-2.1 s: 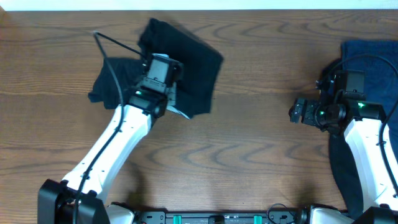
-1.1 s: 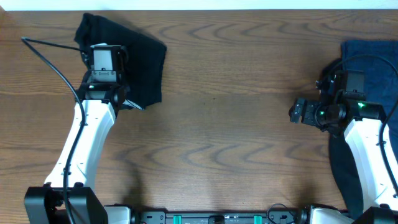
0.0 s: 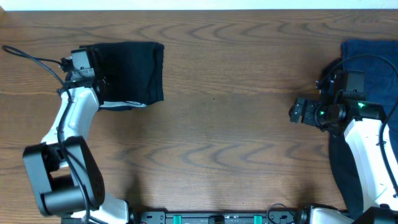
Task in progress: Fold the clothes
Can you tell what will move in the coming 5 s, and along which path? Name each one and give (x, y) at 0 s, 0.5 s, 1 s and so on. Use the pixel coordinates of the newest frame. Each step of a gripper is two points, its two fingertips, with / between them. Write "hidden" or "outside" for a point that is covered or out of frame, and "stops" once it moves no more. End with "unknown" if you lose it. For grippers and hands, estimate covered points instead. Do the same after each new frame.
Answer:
robot's left gripper: (67, 95)/(94, 83) (97, 69)/(97, 69) (141, 93)/(141, 93) (132, 73)/(133, 72) (81, 80)/(81, 80) (87, 94)/(87, 93) (86, 69)/(87, 69) (87, 85)/(108, 66) stops
robot's right gripper: (291, 111)/(320, 119) (291, 111)/(320, 119) (291, 111)/(320, 119) (291, 111)/(320, 119) (291, 111)/(320, 119) (291, 111)/(320, 119) (291, 111)/(320, 119) (291, 111)/(320, 119) (291, 111)/(320, 119) (291, 111)/(320, 119) (301, 100)/(335, 104)

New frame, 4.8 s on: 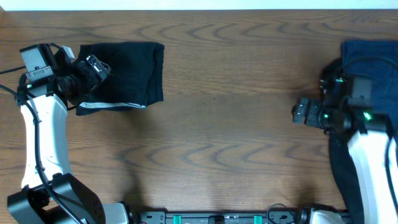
robot's left gripper: (87, 85)/(108, 66) (87, 85)/(108, 66) (87, 85)/(108, 66) (87, 85)/(108, 66) (87, 85)/(108, 66) (87, 85)/(108, 66) (87, 85)/(108, 66) (87, 85)/(108, 66) (87, 85)/(108, 66) (85, 82)/(107, 64) (102, 85)/(140, 89)
robot's right gripper: (295, 109)/(325, 116) (301, 117)/(341, 110) (297, 135)/(335, 124) (285, 124)/(320, 115) (282, 125)/(315, 117) (278, 130)/(312, 122) (282, 128)/(316, 122) stops

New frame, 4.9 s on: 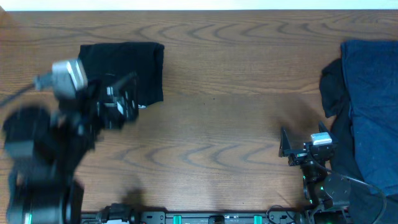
robot's left gripper: (101, 76)/(136, 74) (100, 139)/(141, 159) (122, 144)/(154, 151) (112, 122)/(142, 121) (111, 125)/(144, 124) stops

